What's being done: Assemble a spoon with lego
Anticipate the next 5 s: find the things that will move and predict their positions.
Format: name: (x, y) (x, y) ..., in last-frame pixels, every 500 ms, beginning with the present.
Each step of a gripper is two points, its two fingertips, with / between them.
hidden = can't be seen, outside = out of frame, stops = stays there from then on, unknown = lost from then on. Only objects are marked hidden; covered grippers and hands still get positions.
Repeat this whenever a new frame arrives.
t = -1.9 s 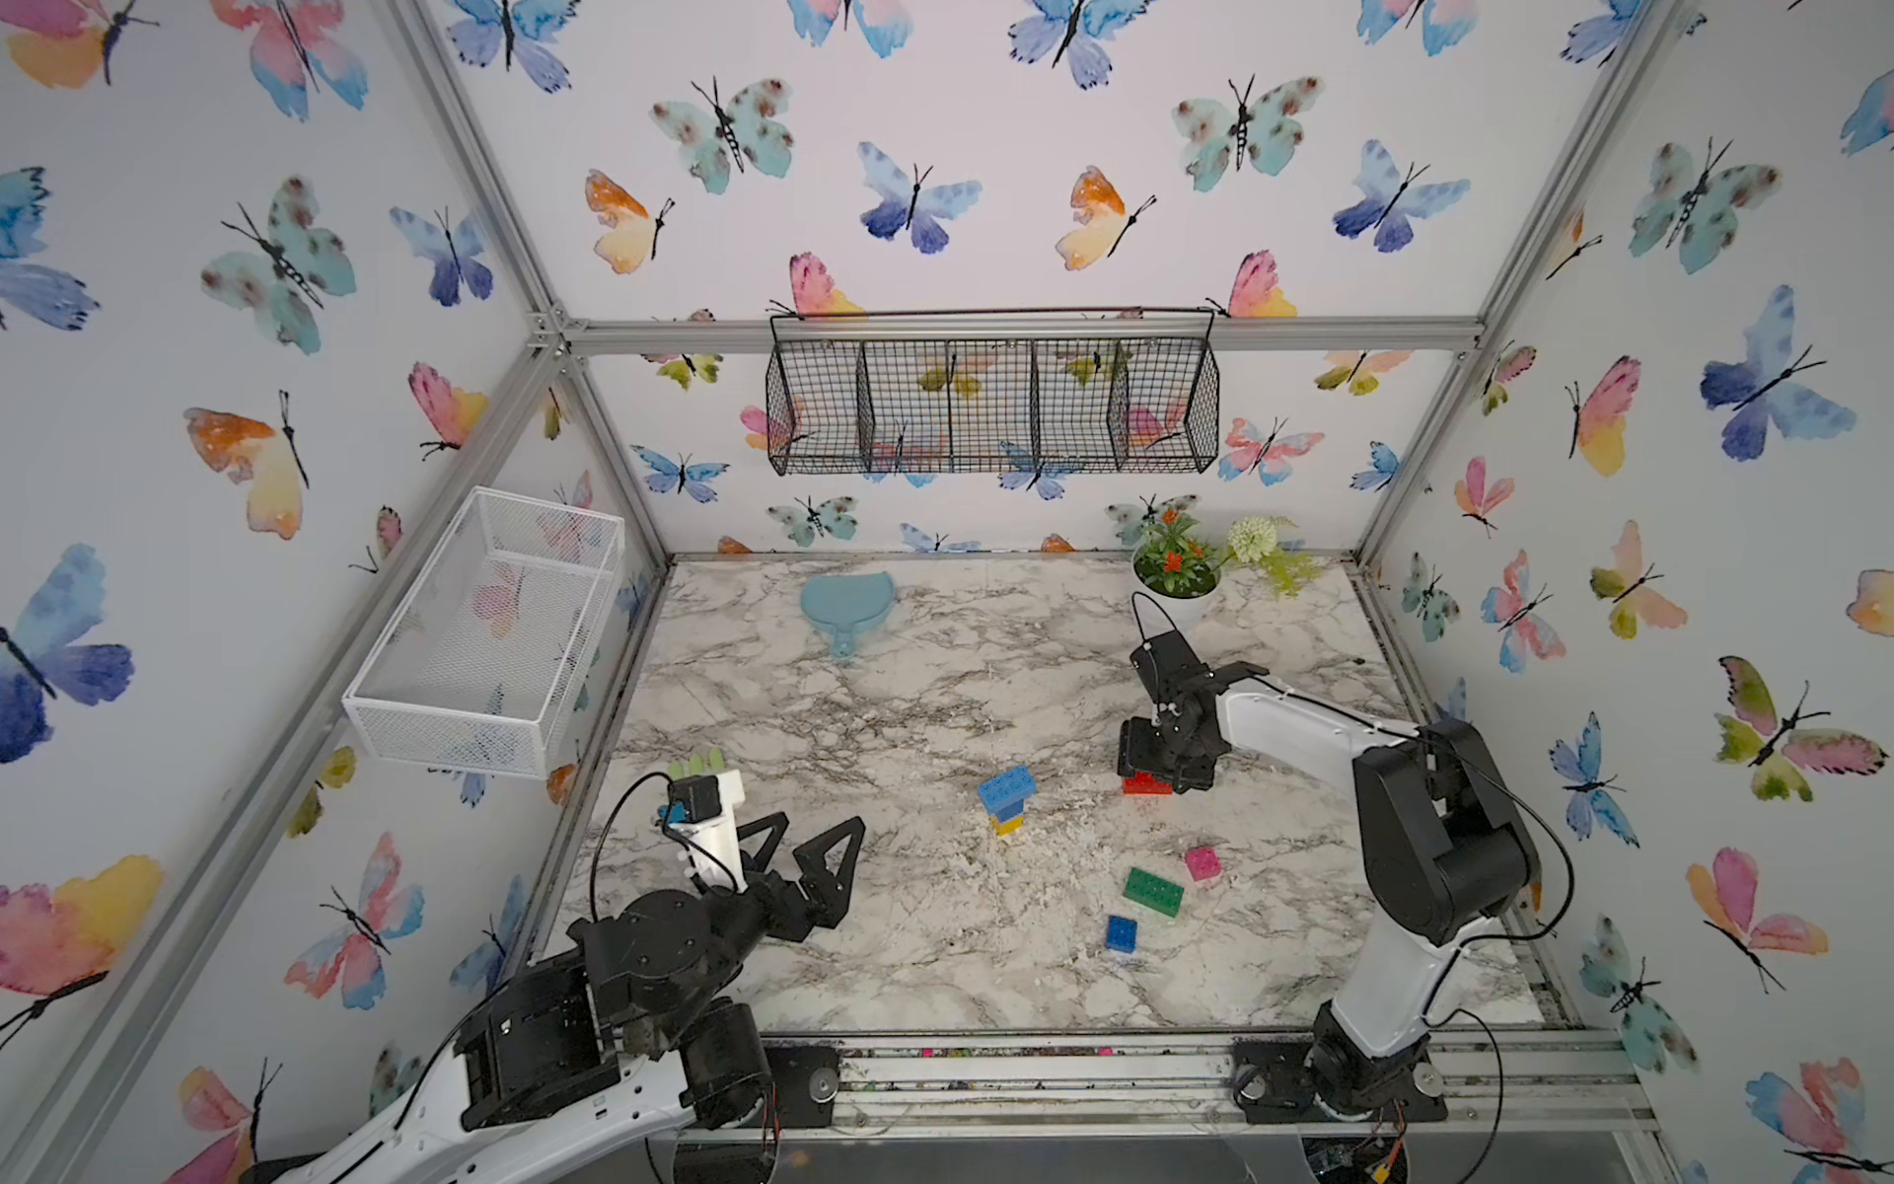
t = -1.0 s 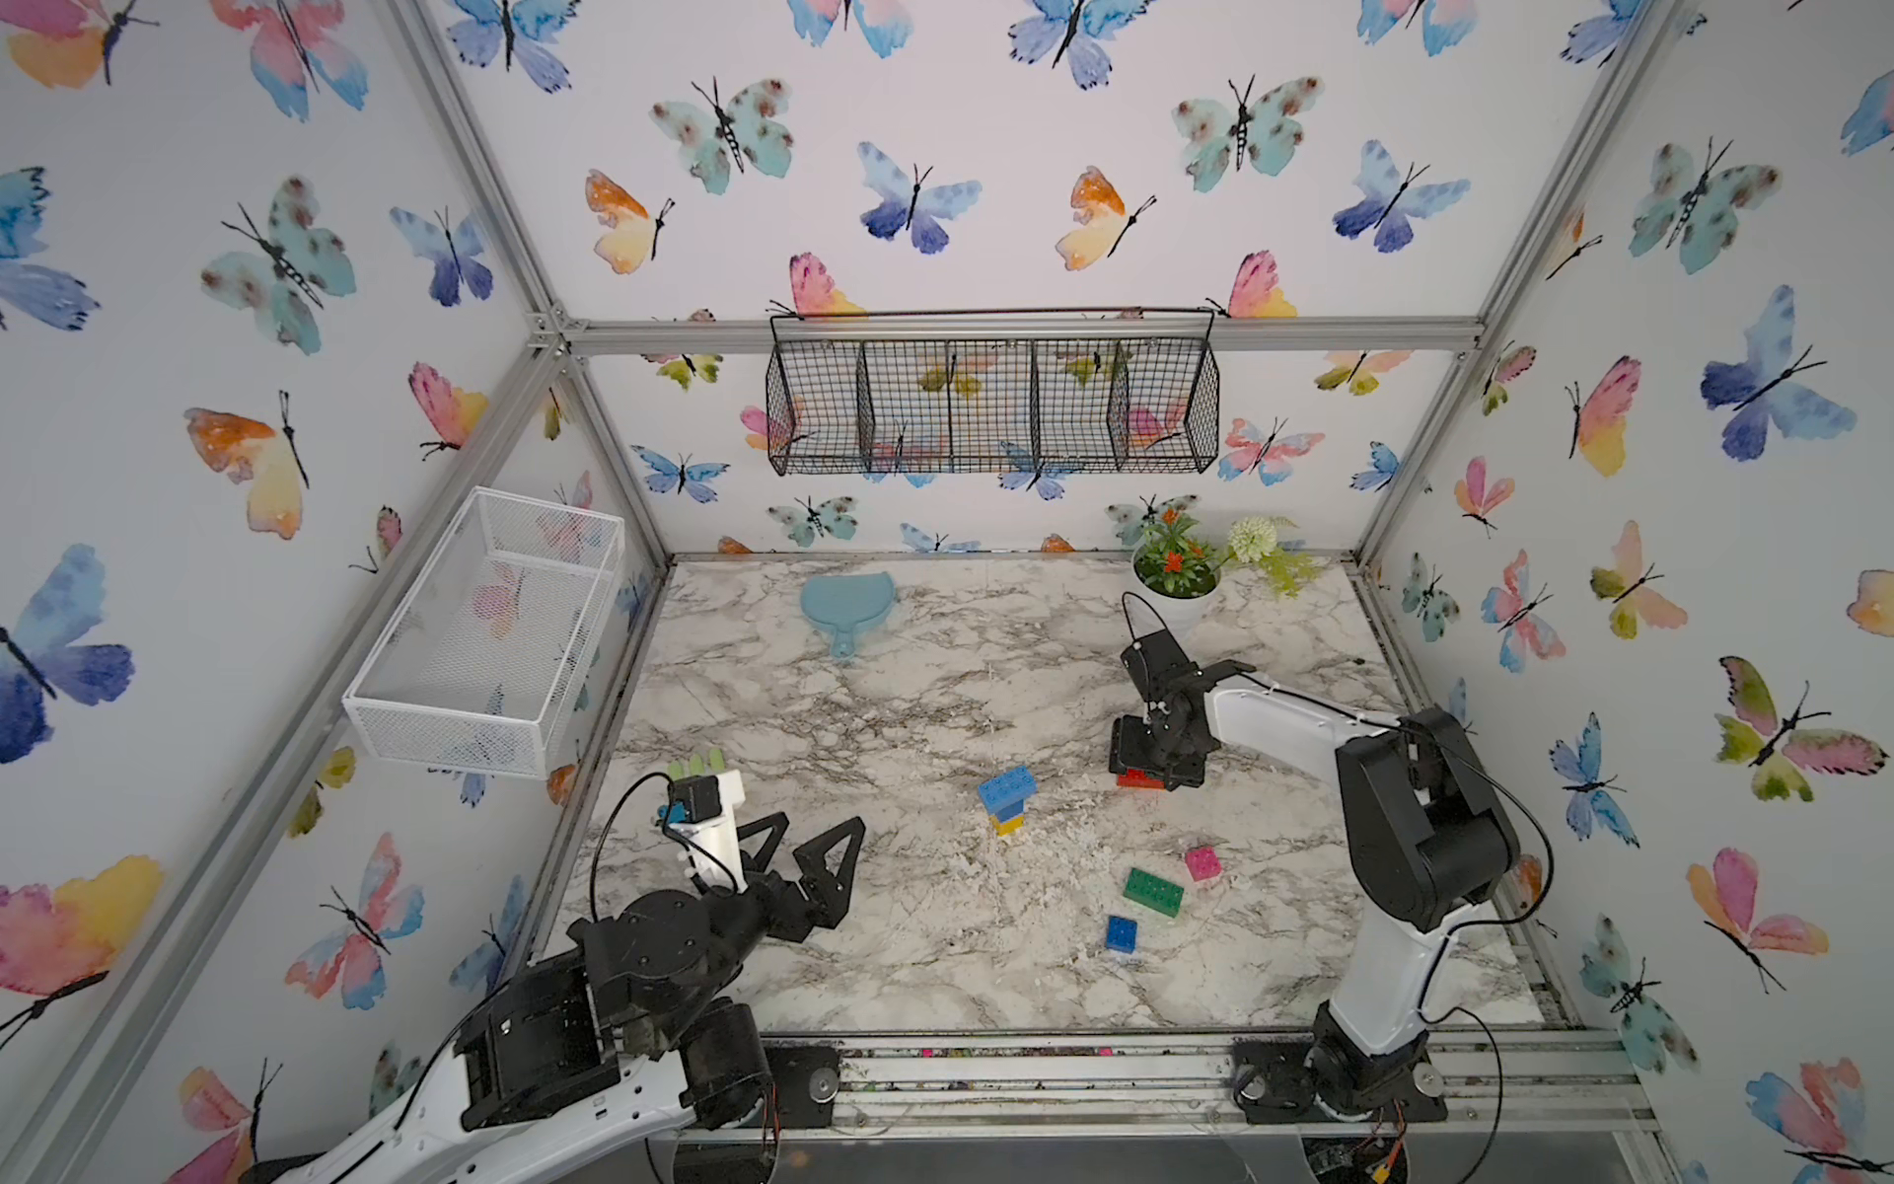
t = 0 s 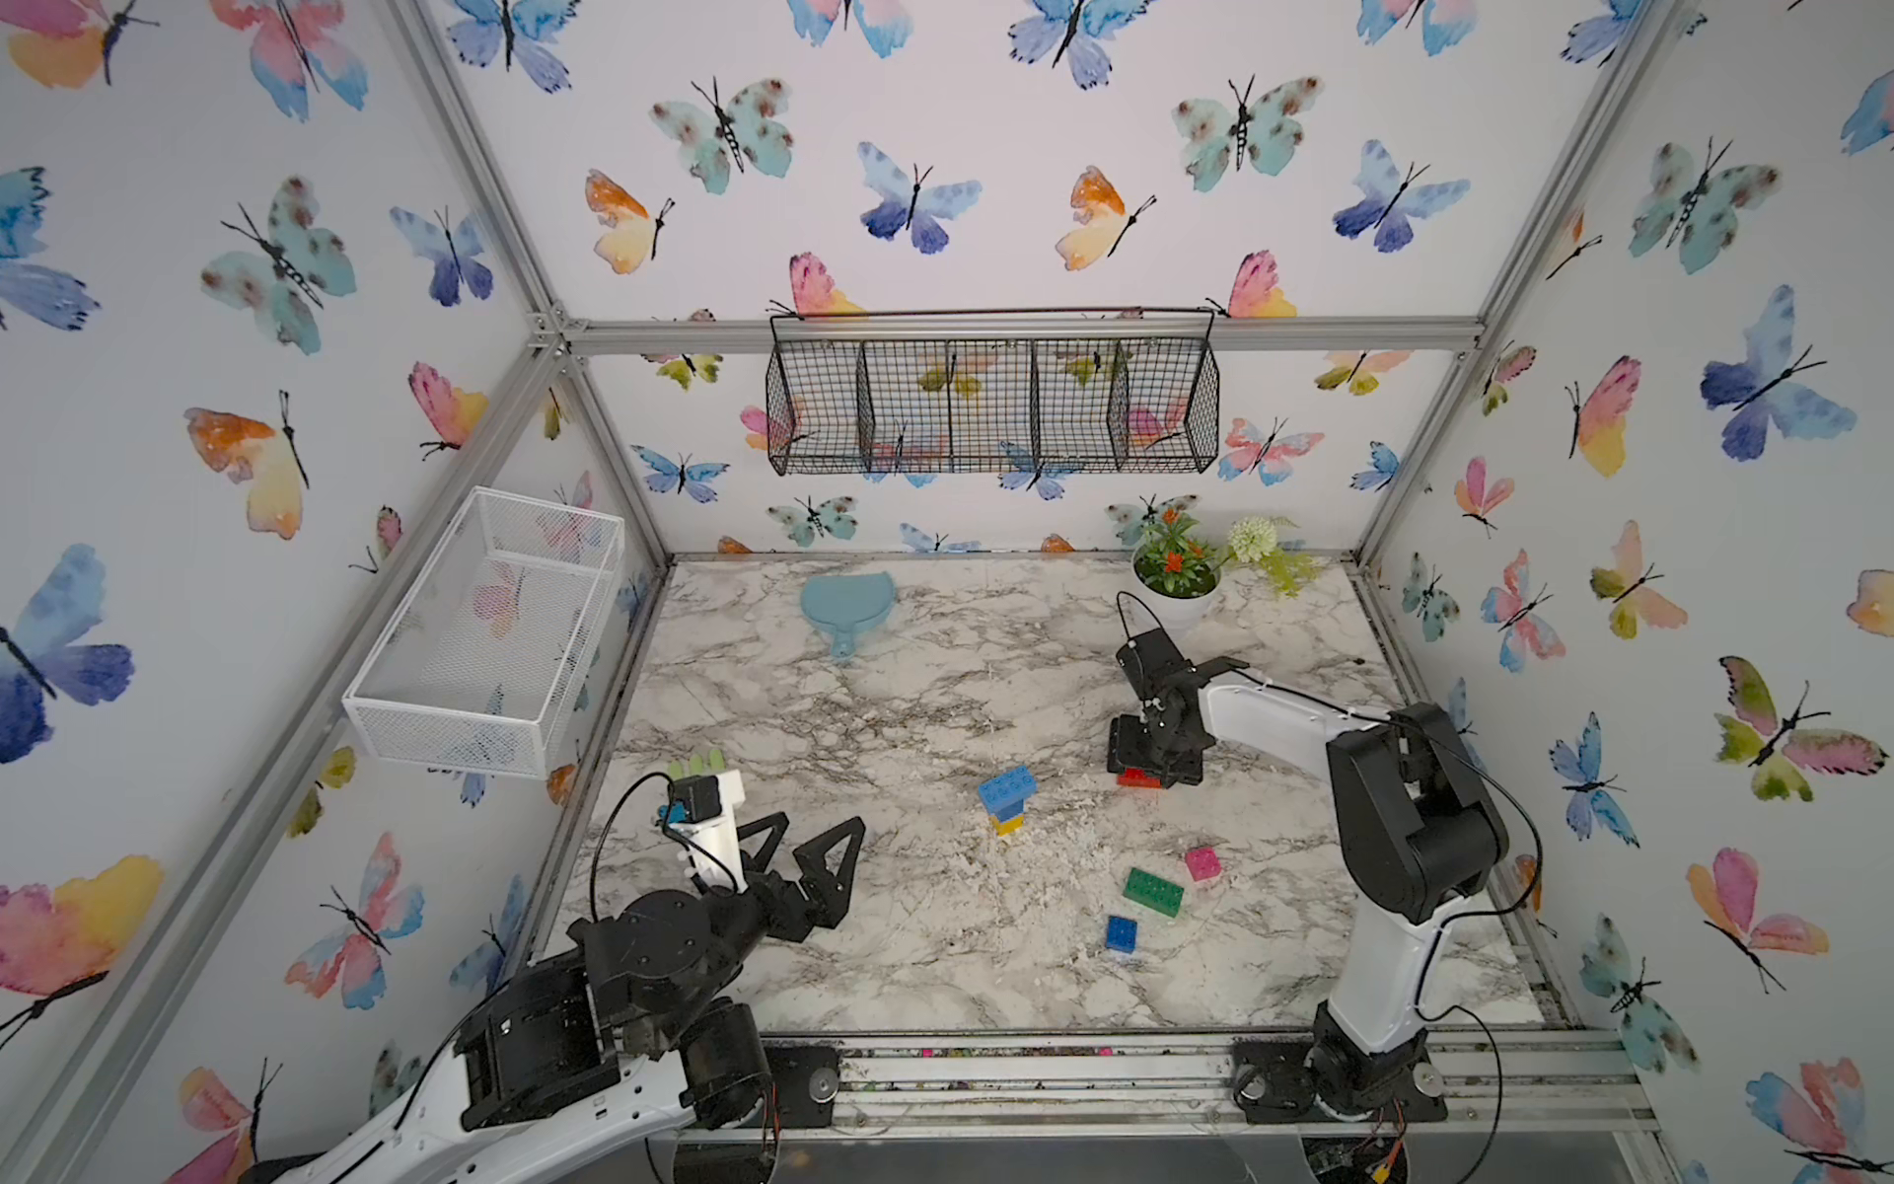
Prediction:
red lego brick: (1139, 776) (1139, 776) (1077, 761) (1003, 791) stops
right gripper: (1110, 767)/(1166, 781) (1113, 767)/(1166, 781) (1051, 755)/(1098, 761) (976, 788)/(1023, 782) stops

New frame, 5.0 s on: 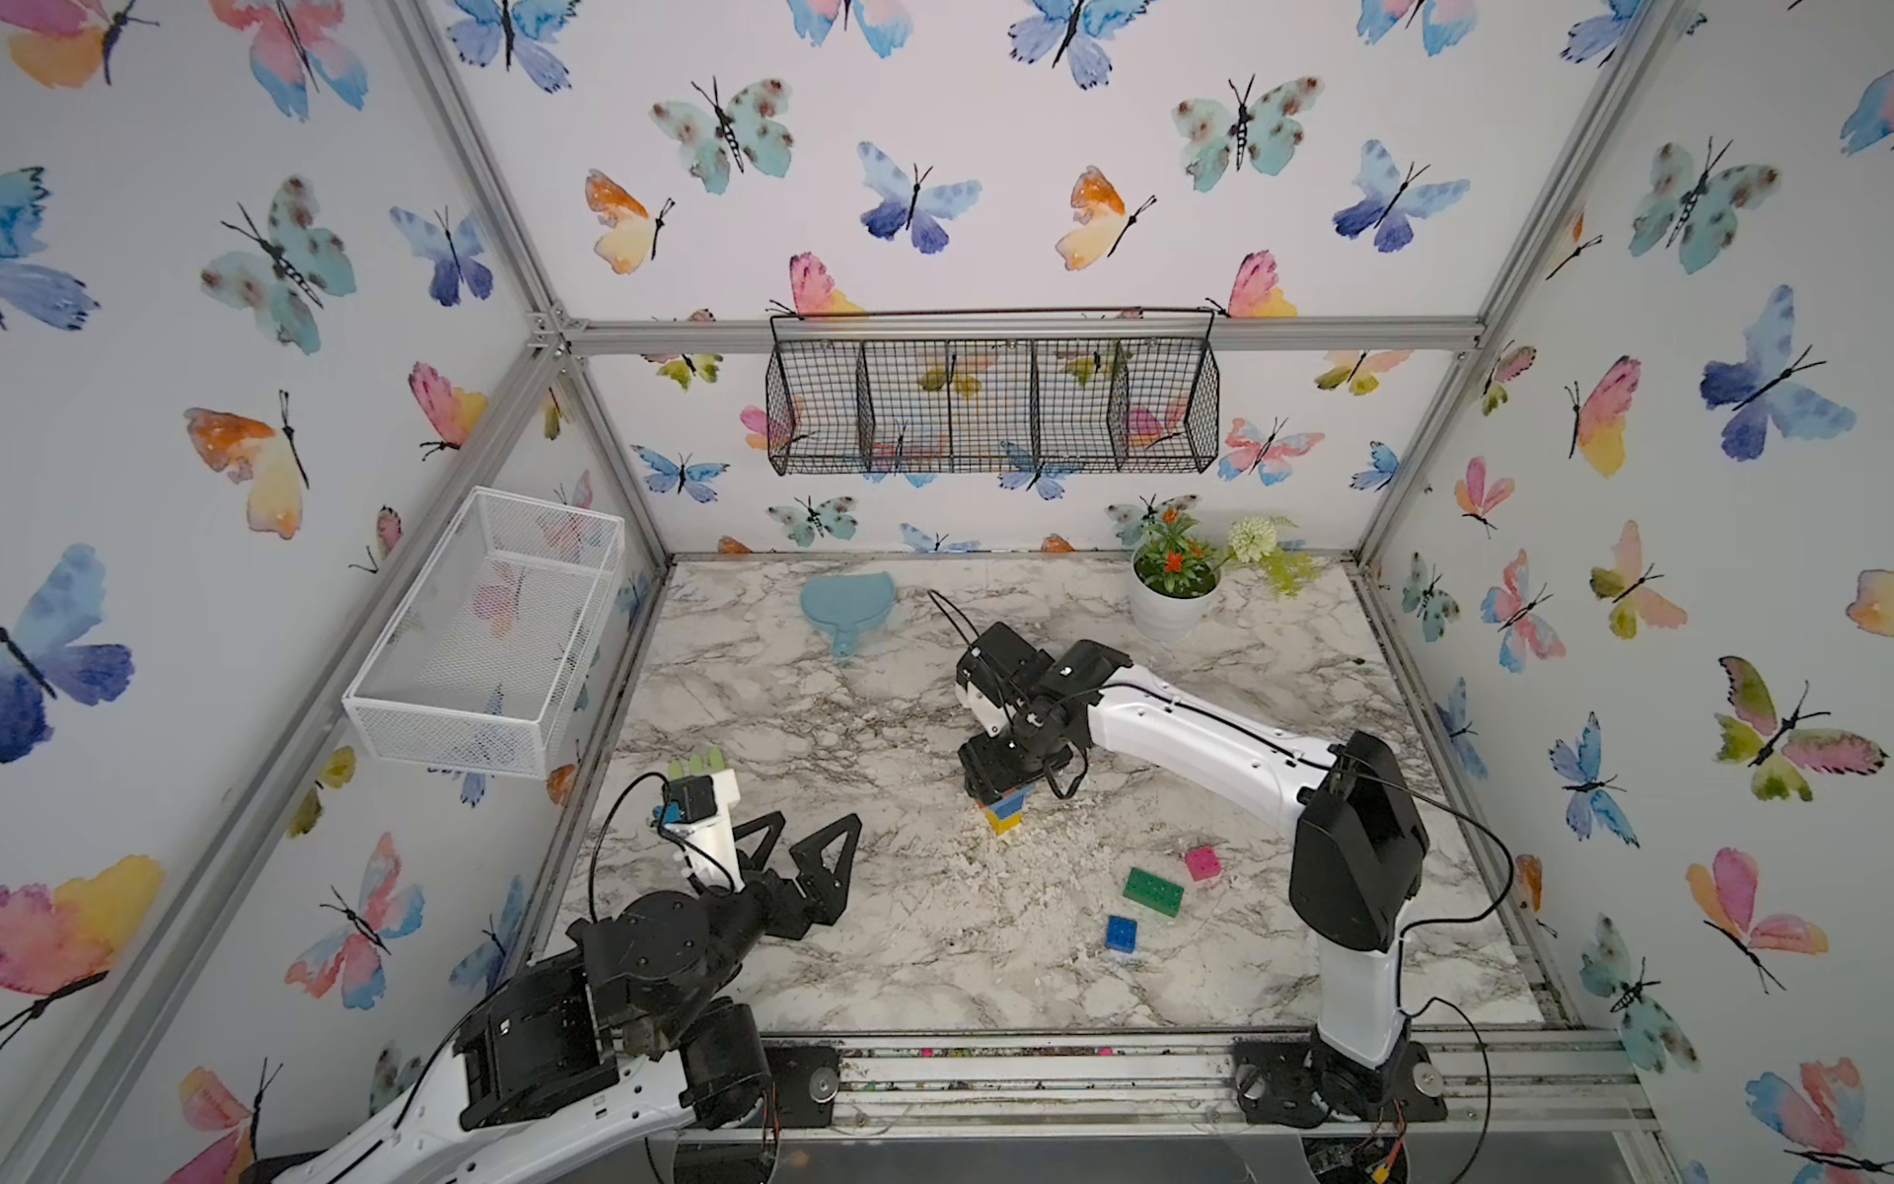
left gripper: (781, 814)/(858, 817) (781, 814)/(858, 817) (781, 814)/(858, 817) (778, 814)/(856, 817) (778, 814)/(855, 817) (776, 814)/(853, 817) (775, 814)/(852, 817) (817, 822)/(893, 831) (864, 831)/(941, 847) (914, 829)/(975, 850) (955, 821)/(994, 842)
right gripper: (968, 793)/(1015, 784) (968, 799)/(1018, 784) (970, 802)/(1021, 784) (971, 799)/(1021, 784) (968, 796)/(1024, 781) (968, 796)/(1026, 781) (965, 799)/(1032, 784) (975, 770)/(1017, 774) (987, 736)/(1000, 762) (1046, 757)/(1057, 785) (1102, 800)/(1118, 824)

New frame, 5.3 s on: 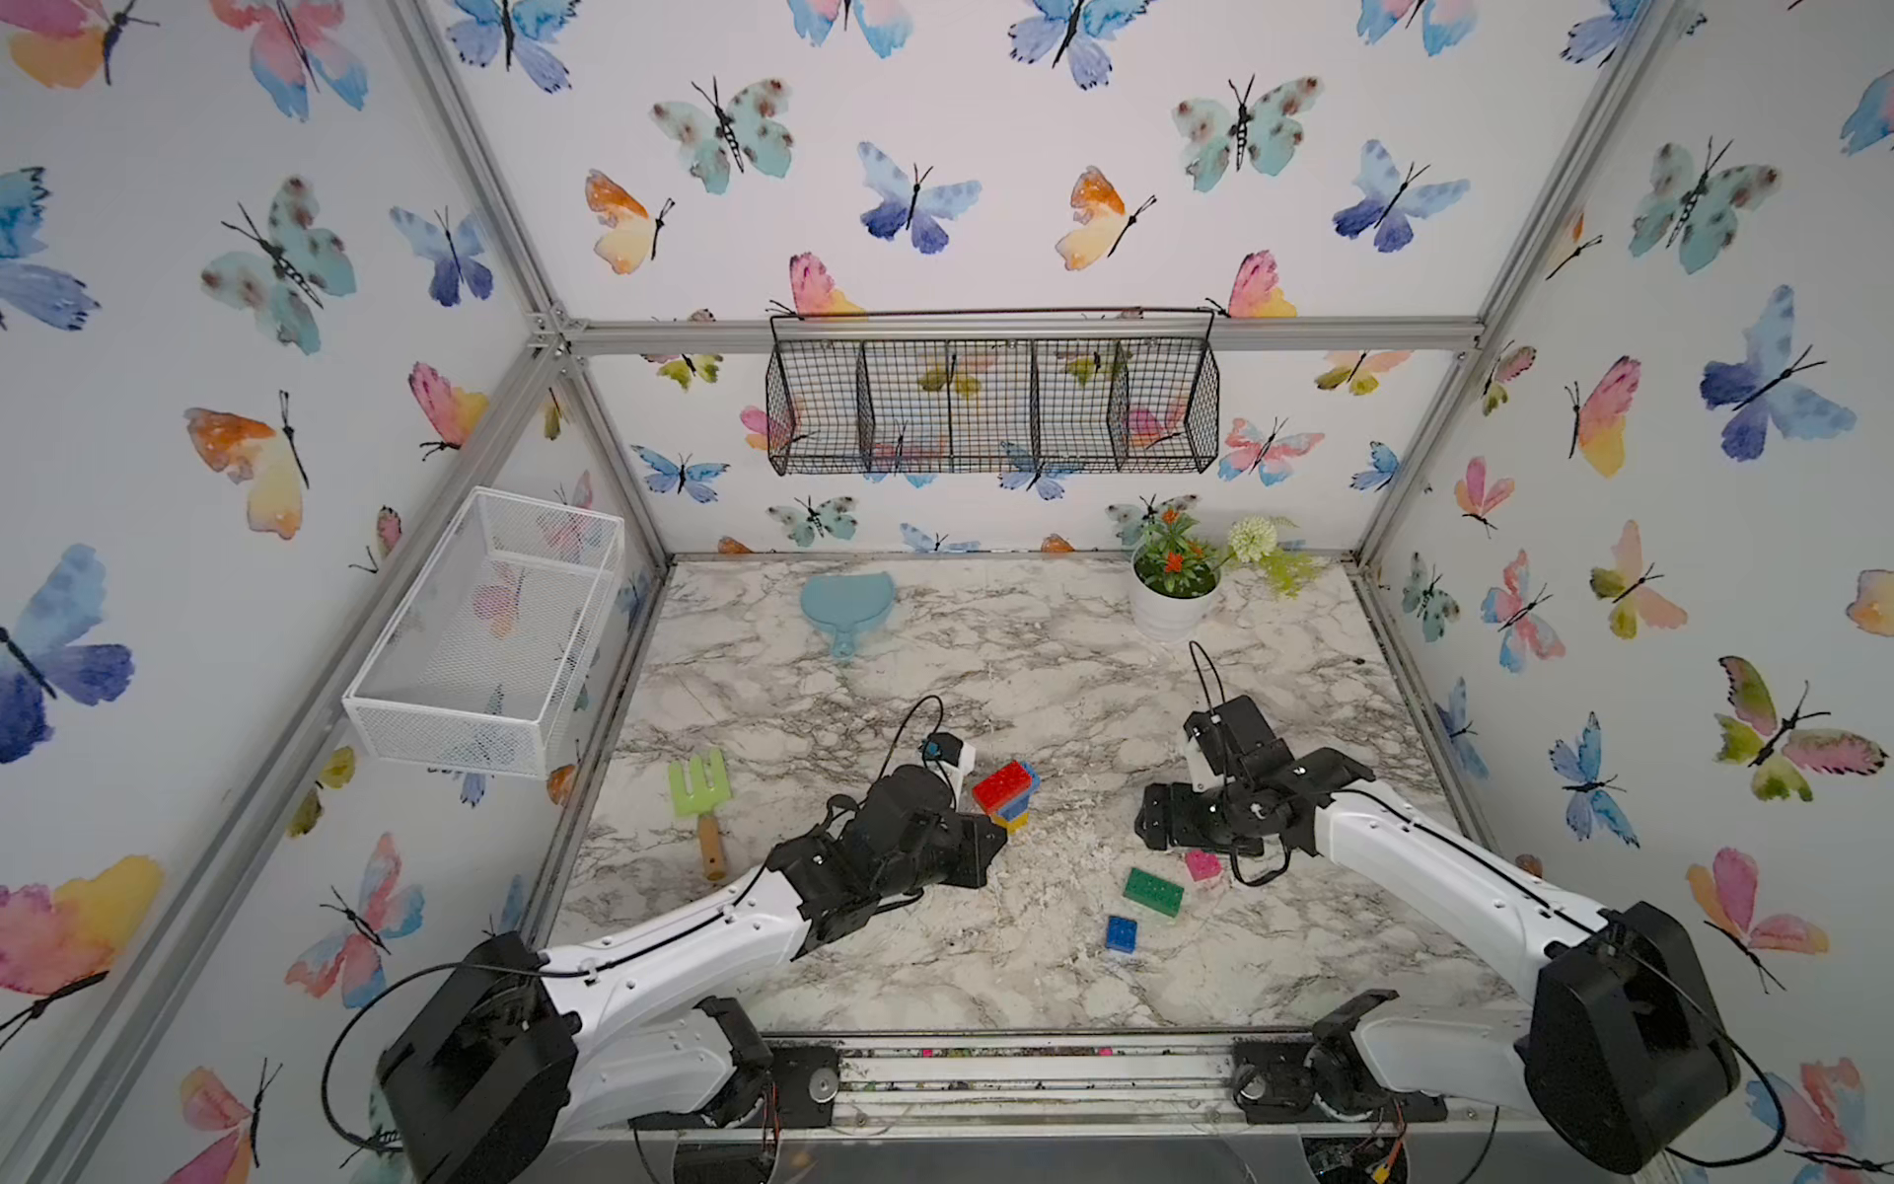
left gripper: (980, 817)/(1006, 838) (974, 805)/(997, 826) (970, 792)/(992, 811) (967, 780)/(987, 797) (965, 771)/(985, 789) (963, 768)/(984, 785) (959, 765)/(980, 778) (955, 762)/(976, 771) (952, 758)/(973, 764) (949, 750)/(970, 758) (947, 743)/(968, 752)
right gripper: (1136, 826)/(1154, 847) (1151, 847)/(1166, 867) (1157, 860)/(1173, 878) (1165, 867)/(1186, 881) (1174, 868)/(1201, 876) (1174, 860)/(1199, 868) (1164, 836)/(1186, 849) (1154, 811)/(1174, 829) (1128, 795)/(1147, 815) (1079, 793)/(1100, 812) (1030, 790)/(1054, 808)

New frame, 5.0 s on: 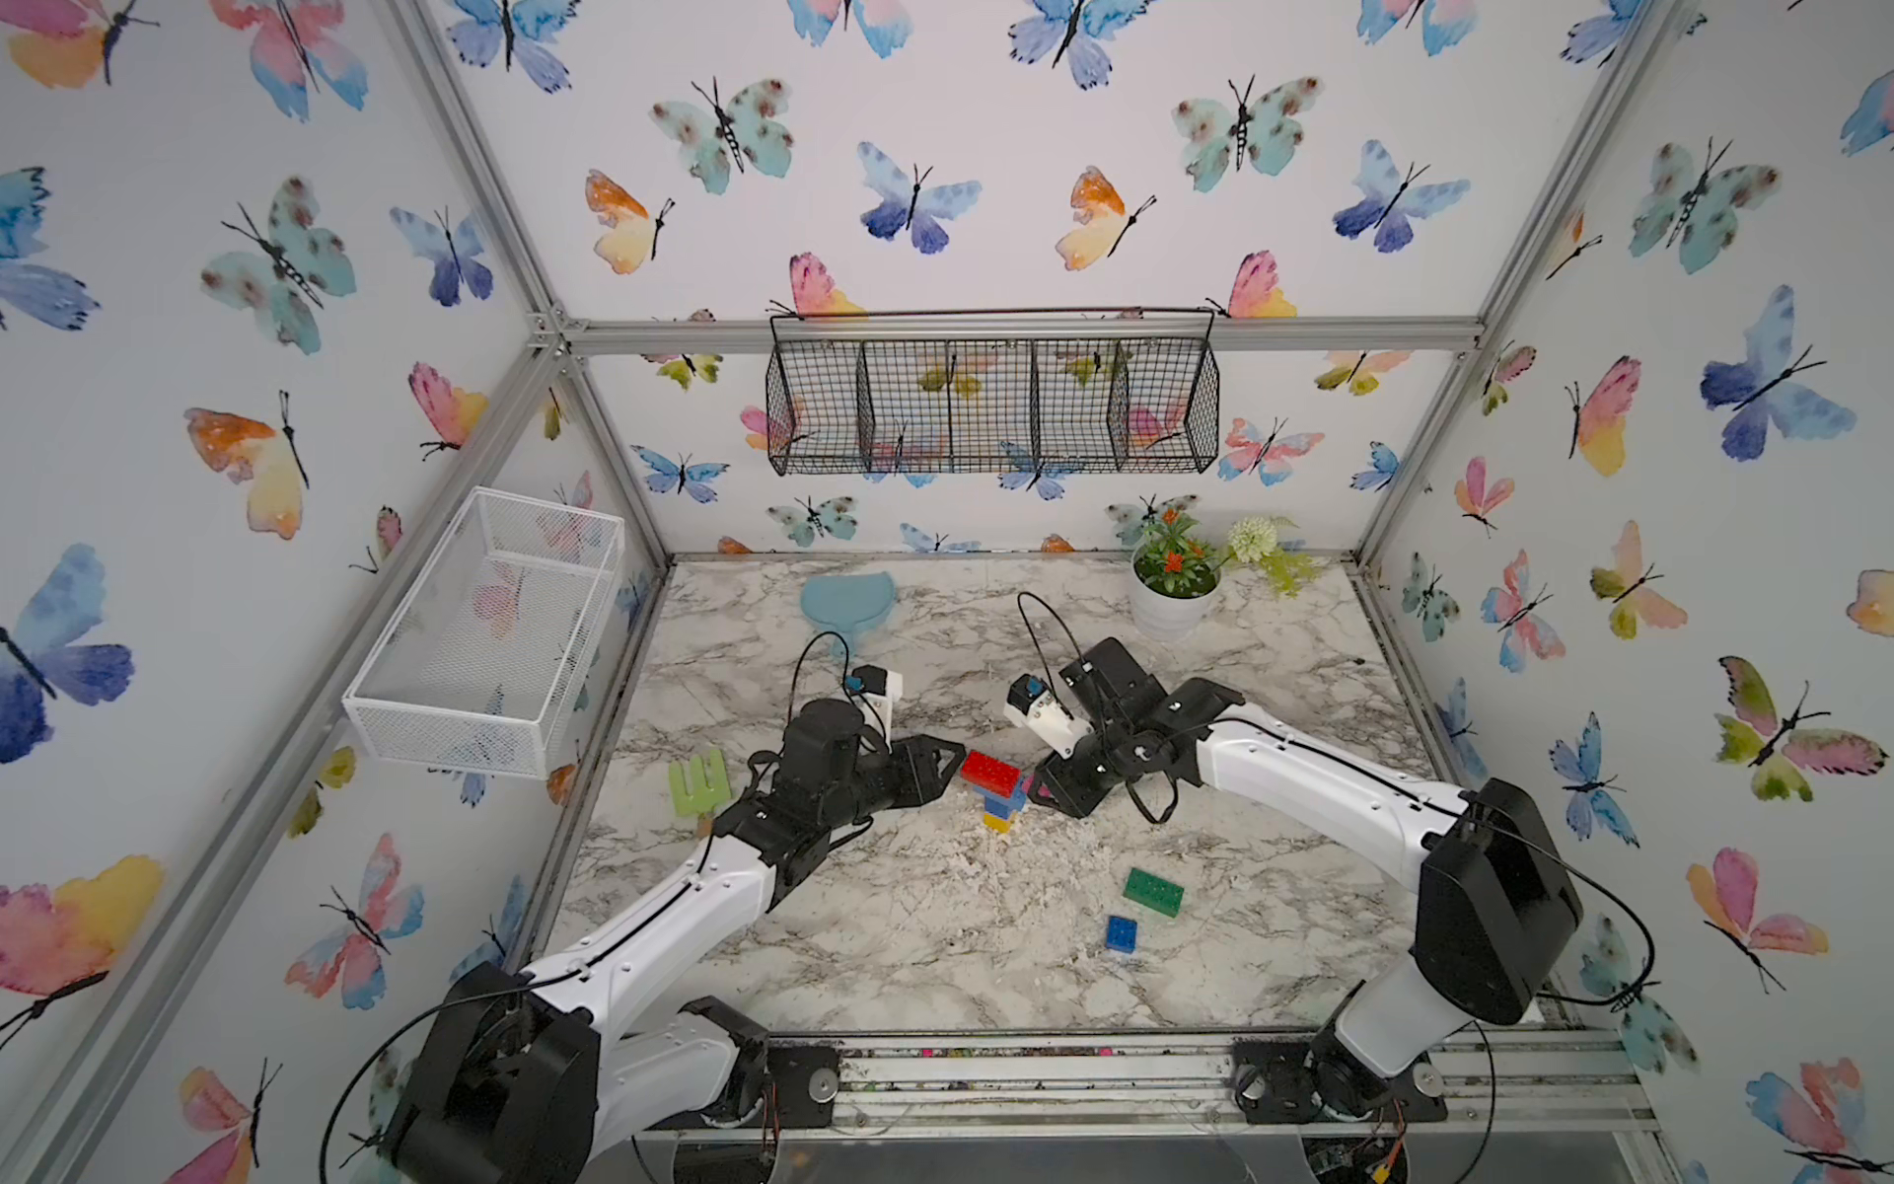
right gripper: (1030, 790)/(1054, 808) (1023, 791)/(1047, 809) (1017, 792)/(1041, 810) (1010, 793)/(1034, 811) (1001, 791)/(1027, 809) (992, 790)/(1020, 810) (983, 792)/(1013, 811) (977, 790)/(1006, 811) (974, 790)/(1003, 808) (974, 790)/(1003, 808) (971, 767)/(1003, 791)

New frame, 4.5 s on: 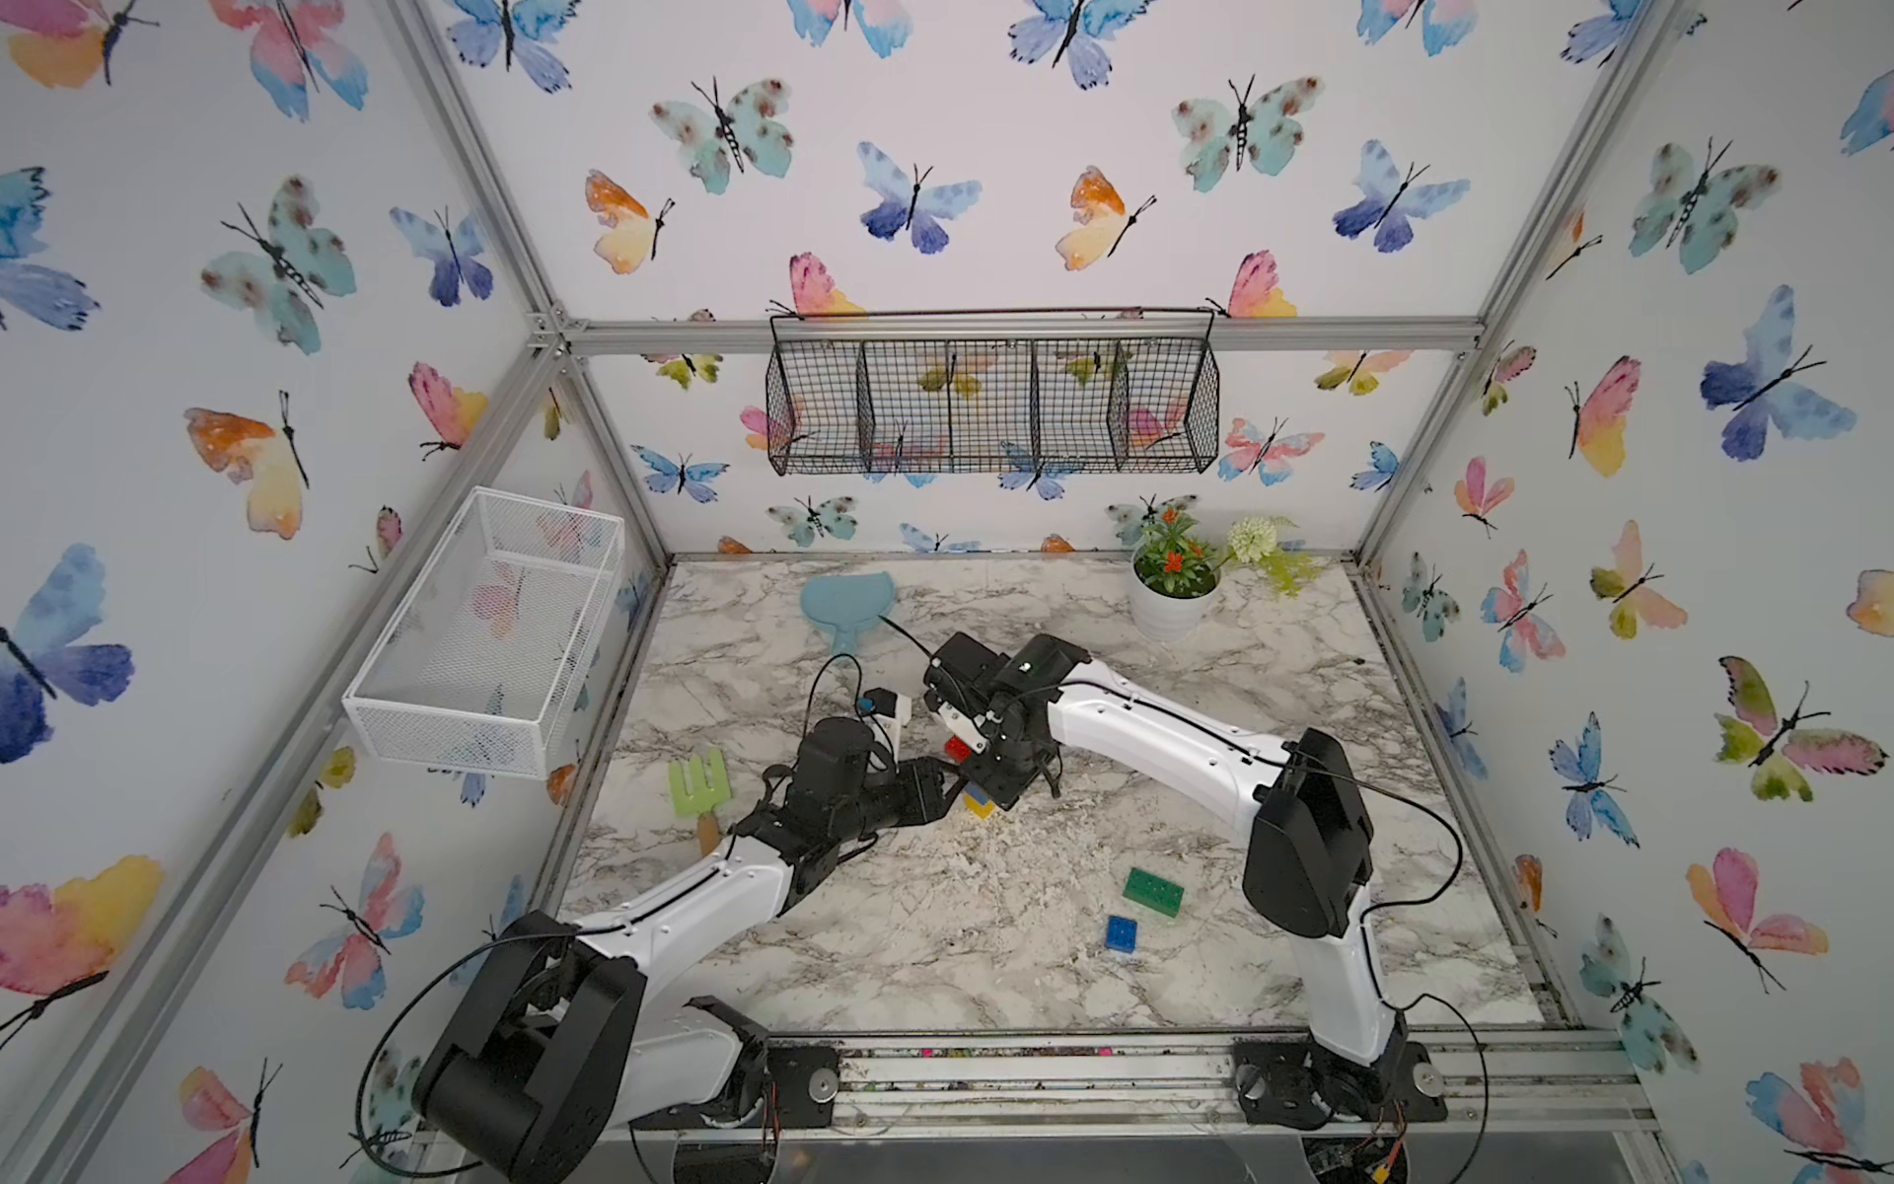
left gripper: (944, 764)/(965, 778) (945, 761)/(966, 774) (947, 758)/(967, 770) (942, 732)/(963, 739) (956, 723)/(977, 734) (963, 724)/(982, 738) (965, 725)/(983, 740) (965, 725)/(983, 740) (959, 722)/(979, 735) (954, 704)/(974, 711) (889, 722)/(941, 726)
right gripper: (974, 790)/(1003, 808) (971, 767)/(1003, 791) (968, 743)/(1003, 775) (986, 737)/(1013, 770) (986, 745)/(1013, 780) (985, 746)/(1012, 781) (987, 746)/(1014, 780) (987, 744)/(1013, 778) (980, 743)/(1007, 778) (979, 734)/(1005, 770) (1093, 781)/(1108, 814)

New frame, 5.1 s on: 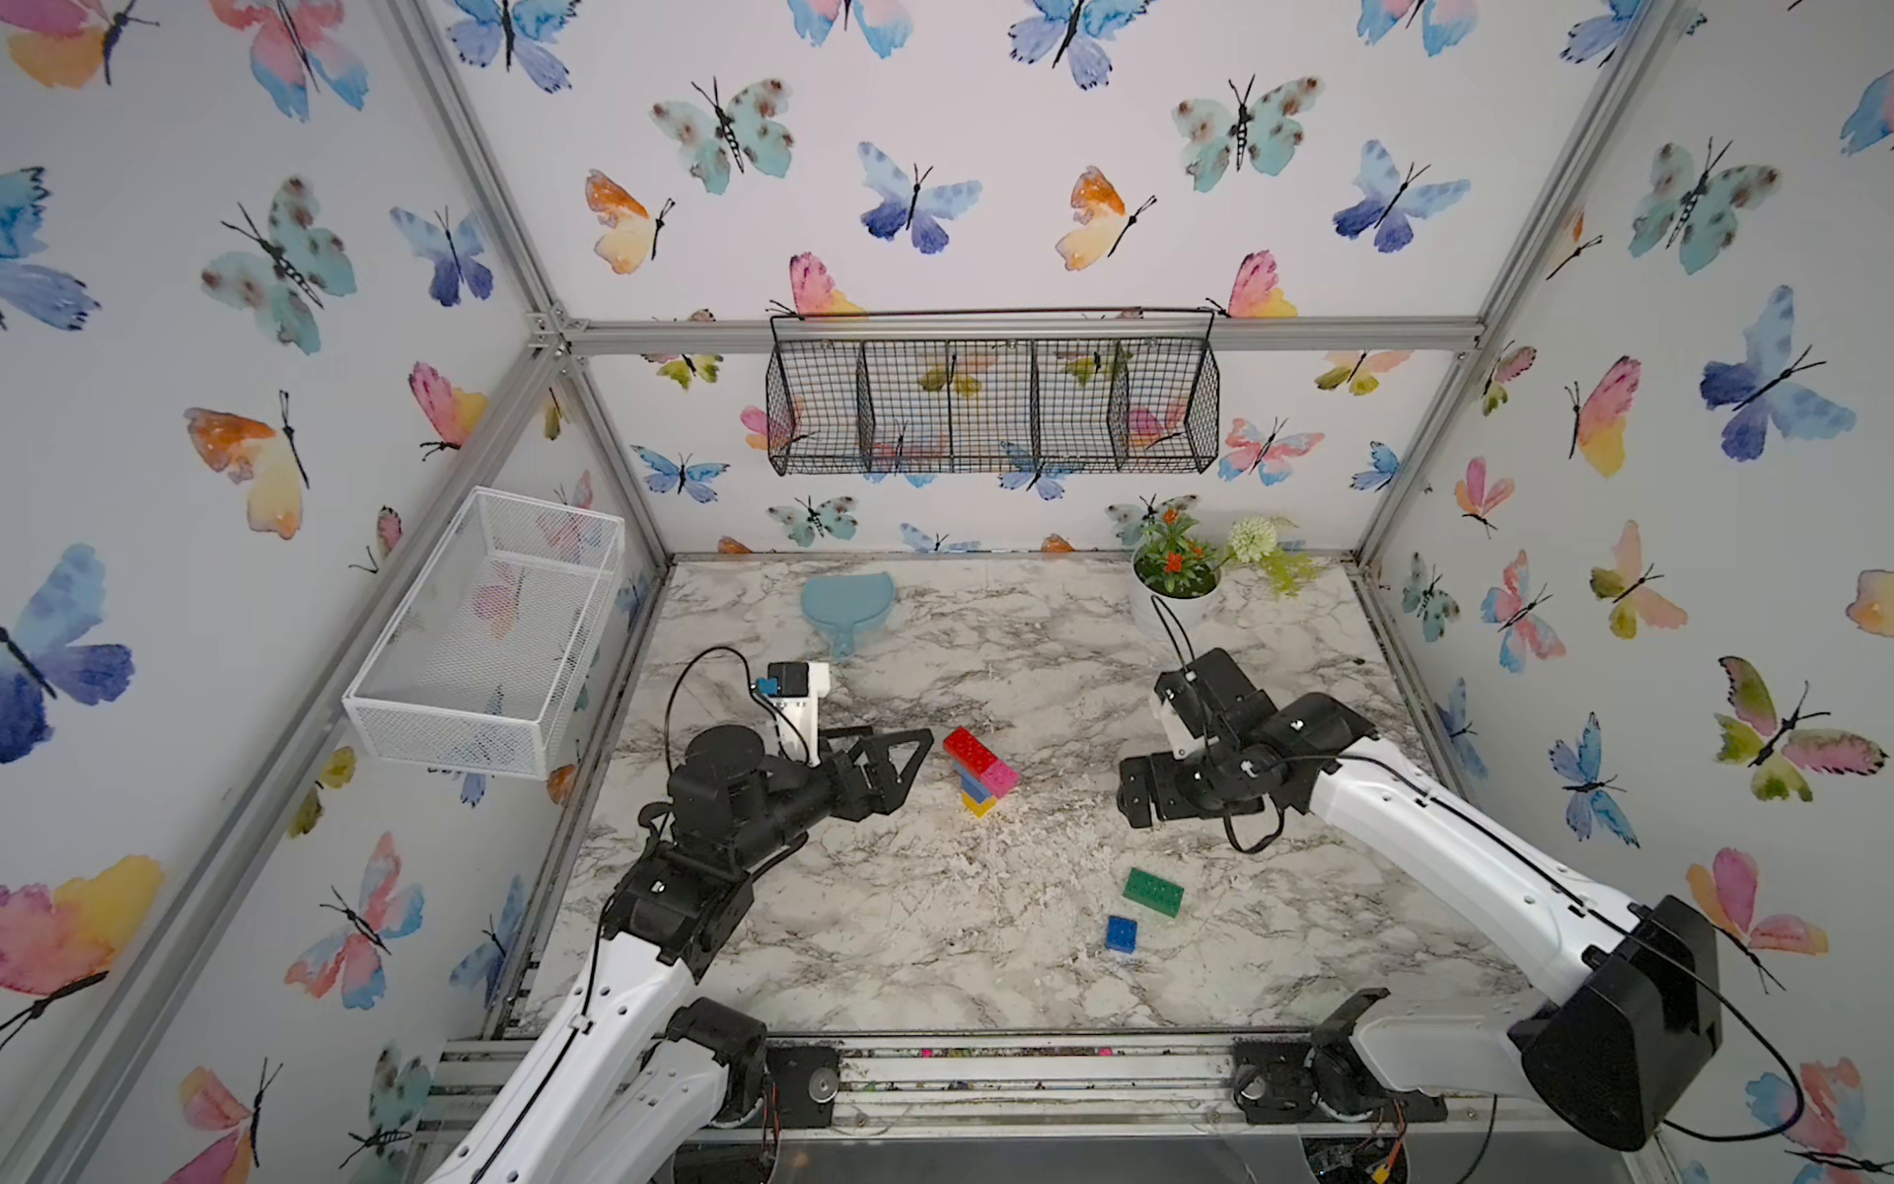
green lego brick: (1151, 891) (1151, 891) (1154, 891) (1163, 879) (1163, 879) (1163, 879) (1163, 879) (1125, 775) (1045, 739) (1002, 737) (987, 741)
left gripper: (873, 728)/(932, 731) (867, 770)/(926, 773) (870, 776)/(929, 778) (870, 778)/(932, 778) (873, 781)/(932, 781) (873, 784)/(932, 784) (873, 787)/(932, 787) (871, 799)/(930, 799) (861, 809)/(917, 809) stops
right gripper: (1122, 793)/(1133, 826) (1142, 873)/(1160, 906) (1142, 906)/(1195, 897) (1142, 876)/(1193, 873) (1145, 879)/(1195, 876) (1145, 879)/(1193, 876) (1143, 879)/(1190, 876) (1104, 777)/(1140, 779) (1026, 740)/(1056, 745) (984, 737)/(1013, 746) (969, 741)/(1001, 754)

